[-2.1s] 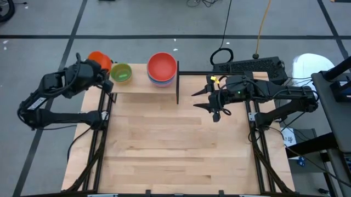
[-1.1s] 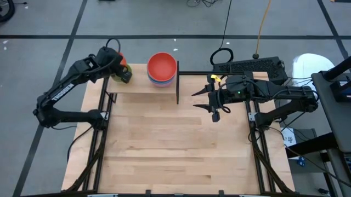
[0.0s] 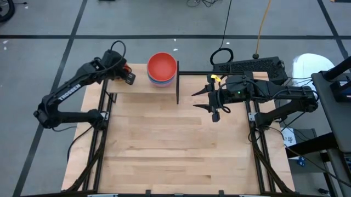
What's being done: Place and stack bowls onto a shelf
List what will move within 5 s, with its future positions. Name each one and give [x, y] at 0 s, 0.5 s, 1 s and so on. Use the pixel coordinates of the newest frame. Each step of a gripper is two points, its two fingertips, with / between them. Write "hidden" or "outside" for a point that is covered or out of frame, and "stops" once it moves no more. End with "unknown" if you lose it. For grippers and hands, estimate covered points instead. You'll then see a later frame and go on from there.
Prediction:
robot's left gripper: [128, 71]/[129, 72] [137, 65]/[138, 66] [155, 63]/[156, 65] [162, 69]/[163, 71] [162, 69]/[163, 71] [156, 75]/[157, 77] [156, 72]/[157, 74] [136, 74]/[137, 76] [114, 86]/[114, 86] [101, 93]/[101, 93] [88, 100]/[88, 100]
robot's right gripper: [193, 104]/[192, 95] [193, 103]/[192, 94] [178, 83]/[179, 75] [171, 70]/[174, 63] [170, 71]/[172, 64] [172, 68]/[175, 60] [175, 69]/[177, 61] [197, 78]/[199, 69] [223, 82]/[223, 81] [241, 84]/[241, 84] [258, 90]/[258, 90]

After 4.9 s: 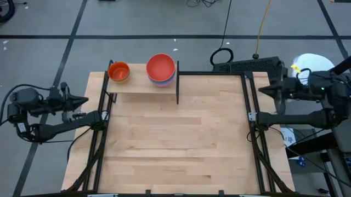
robot's left gripper: [91, 98]/[91, 98] [83, 105]/[83, 106] [83, 105]/[83, 106] [81, 103]/[81, 104] [86, 107]/[86, 108] [107, 99]/[107, 100] [126, 98]/[126, 99] [133, 102]/[133, 103] [136, 109]/[136, 110] stops
robot's right gripper: [255, 89]/[255, 89] [258, 95]/[258, 95] [240, 100]/[240, 100] [230, 102]/[230, 102] [225, 104]/[225, 104] [222, 105]/[222, 105] stops

